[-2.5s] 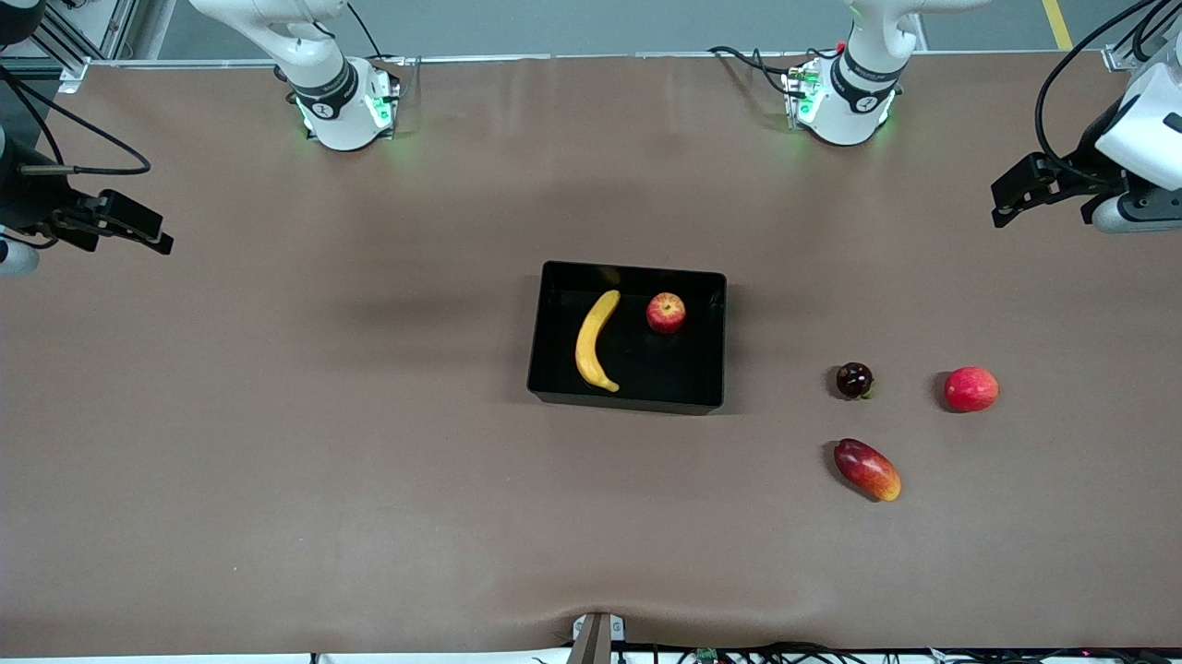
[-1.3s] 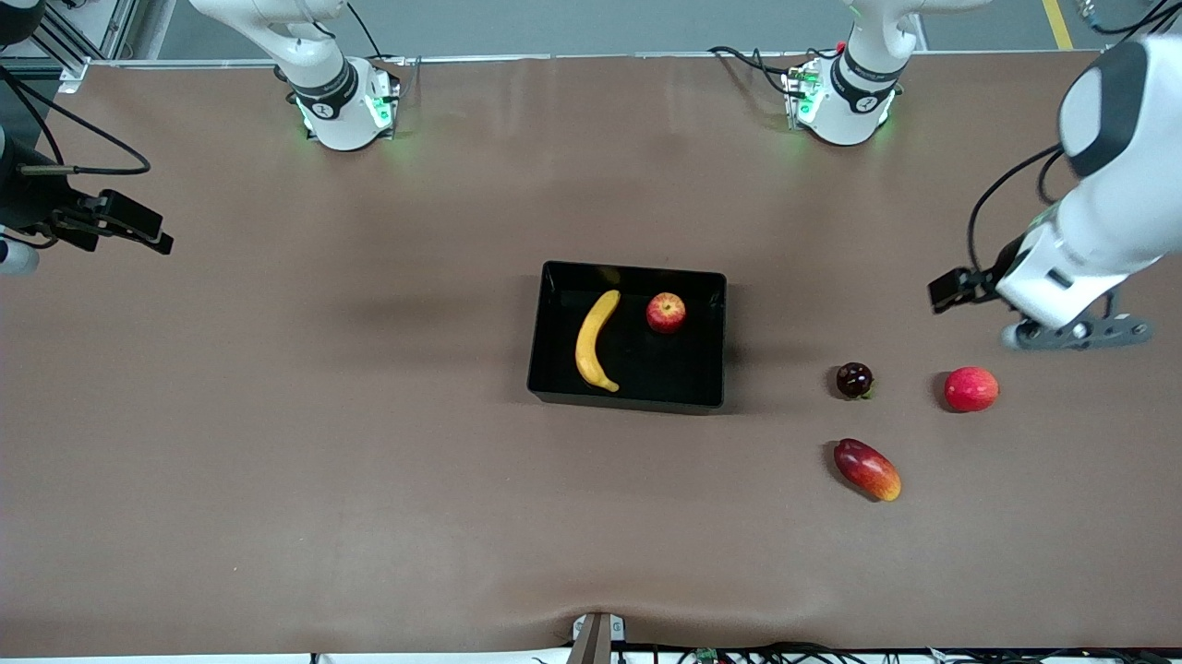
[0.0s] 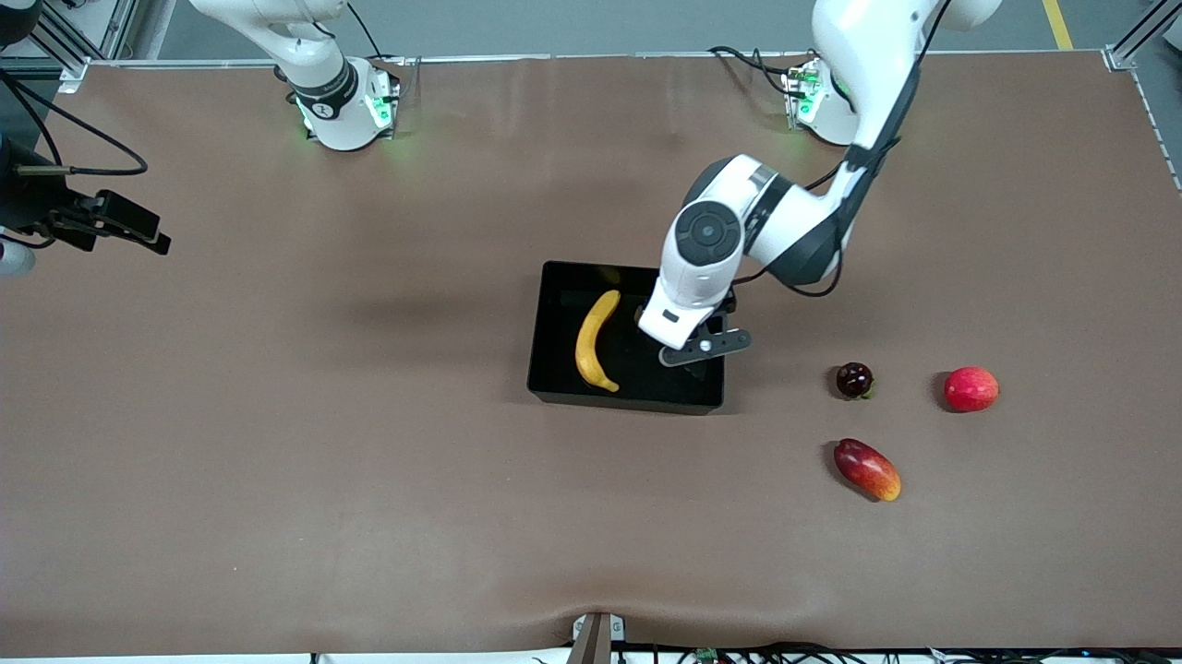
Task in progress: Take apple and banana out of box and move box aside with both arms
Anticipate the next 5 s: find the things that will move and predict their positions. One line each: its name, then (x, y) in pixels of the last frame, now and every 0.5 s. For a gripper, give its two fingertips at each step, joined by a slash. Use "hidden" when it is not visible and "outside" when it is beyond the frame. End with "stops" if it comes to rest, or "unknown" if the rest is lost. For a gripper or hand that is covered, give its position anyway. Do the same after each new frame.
red-yellow apple: hidden hidden hidden hidden (750, 336) (808, 352) (886, 376) (898, 405) (911, 432) stops
robot's left gripper: (654, 328)/(705, 317) (639, 328)/(687, 317) (641, 324)/(686, 314) (643, 320)/(677, 312) (675, 331)/(716, 321) (789, 364)/(835, 354) (875, 401)/(917, 386) (903, 431)/(941, 418) (898, 448)/(933, 436) (900, 450)/(935, 438) (900, 451)/(946, 434)

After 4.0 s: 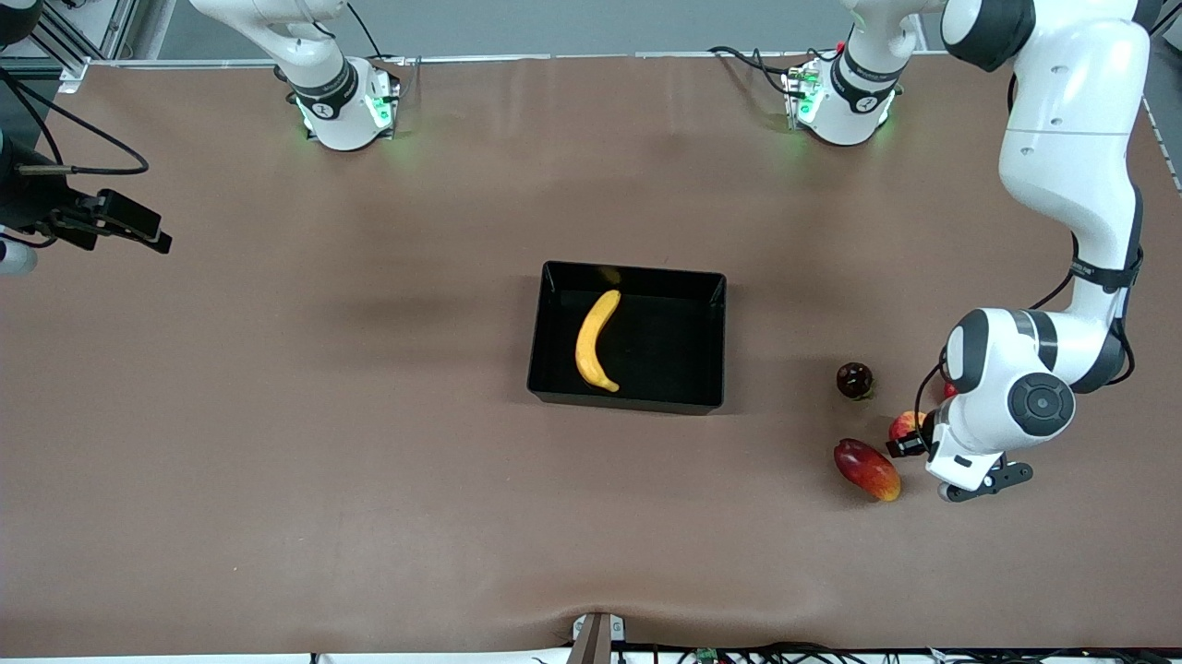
robot's left gripper: (896, 448)/(932, 436) (900, 450)/(935, 438) (900, 451)/(943, 435) (880, 429)/(933, 415) (764, 379)/(822, 370) (639, 331)/(697, 325) (586, 327)/(638, 322) (580, 338)/(630, 337) (575, 339)/(622, 340) (563, 338)/(610, 341) (563, 341)/(606, 344)

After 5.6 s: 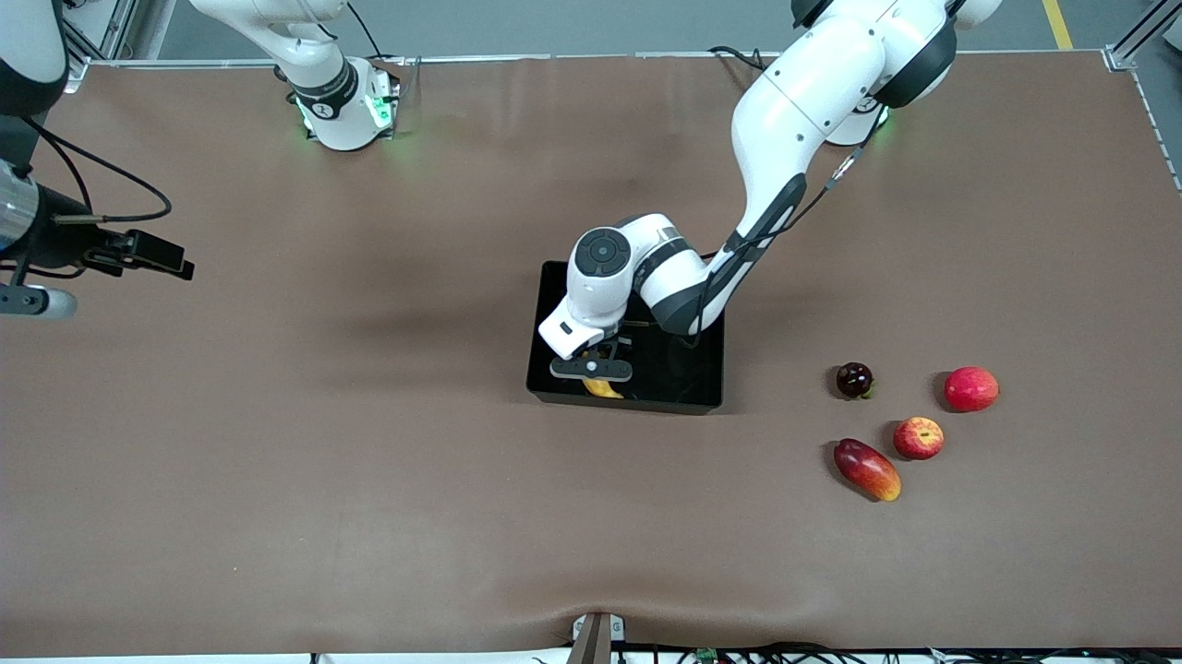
yellow banana: (597, 349) (664, 367) (745, 385) (907, 403) (990, 452) (986, 464) (971, 471) (966, 478) stops
black box: (628, 338) (628, 339) (628, 341) (628, 341) (628, 341) (628, 341) (628, 341) (625, 342) (591, 354) (557, 367) (472, 372)
robot's left gripper: (578, 360)/(597, 361) (602, 360)/(623, 360) (718, 387)/(742, 388) (879, 418)/(903, 422) (962, 451)/(985, 460) (967, 453)/(988, 466) (949, 460)/(967, 473) (941, 468)/(964, 483) (967, 468)/(1018, 501) (1004, 454)/(1061, 484) (1033, 405)/(1099, 417)
robot's right gripper: (125, 269)/(189, 272) (145, 265)/(208, 267) (217, 274)/(278, 275) (335, 284)/(395, 287) (438, 293)/(495, 296) (495, 322)/(548, 326) (509, 336)/(555, 340) (529, 340)/(539, 341) (534, 343)/(537, 343) (481, 353)/(485, 353) (366, 364)/(369, 364)

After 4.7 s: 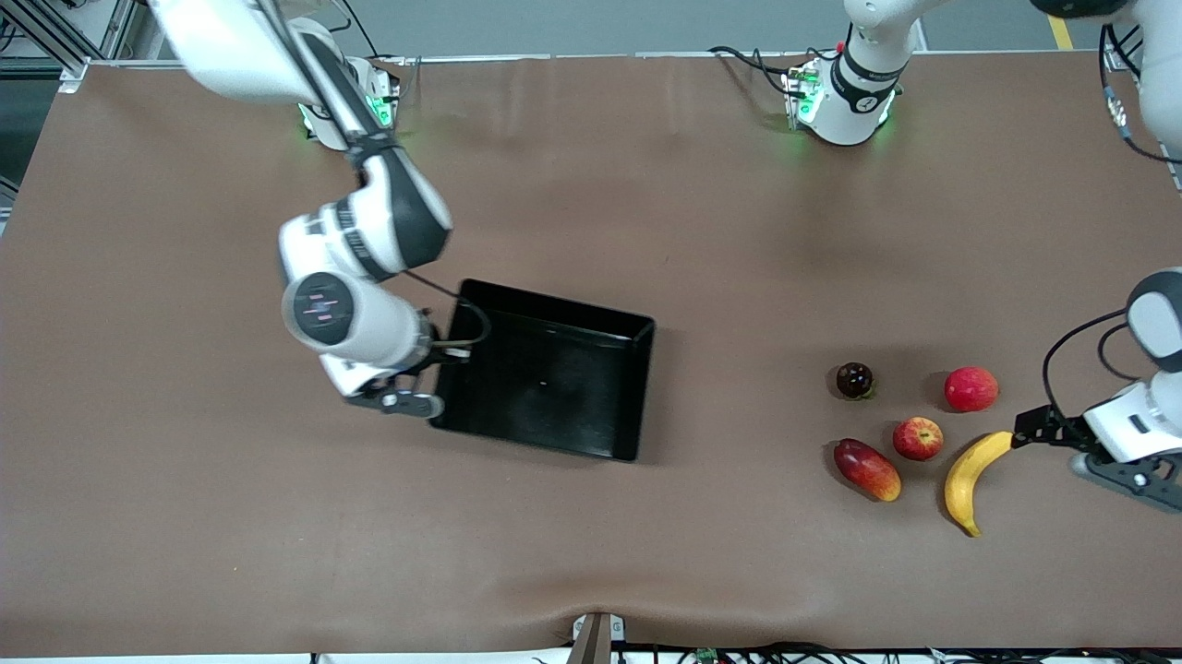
black box: (545, 371) (433, 373) (334, 371) (272, 362) (253, 354) stops
robot's left gripper: (1016, 443)/(1077, 468) (1040, 382)/(1109, 387) (1046, 343)/(1124, 341) (1057, 336)/(1136, 332) (1040, 279)/(1125, 275) (1029, 242)/(1108, 238) (1020, 243)/(1097, 238) (1002, 242)/(1079, 239) (984, 240)/(1062, 239) (998, 237)/(1079, 235) (1007, 233)/(1089, 231)
robot's right gripper: (444, 356)/(447, 357) (326, 366)/(329, 367) (235, 368)/(238, 368) (166, 360)/(168, 360) (168, 353)/(170, 353) (141, 363)/(164, 357) (59, 421)/(109, 386) (47, 438)/(110, 397) (72, 351)/(138, 345) (72, 263)/(142, 260) (120, 237)/(190, 240)

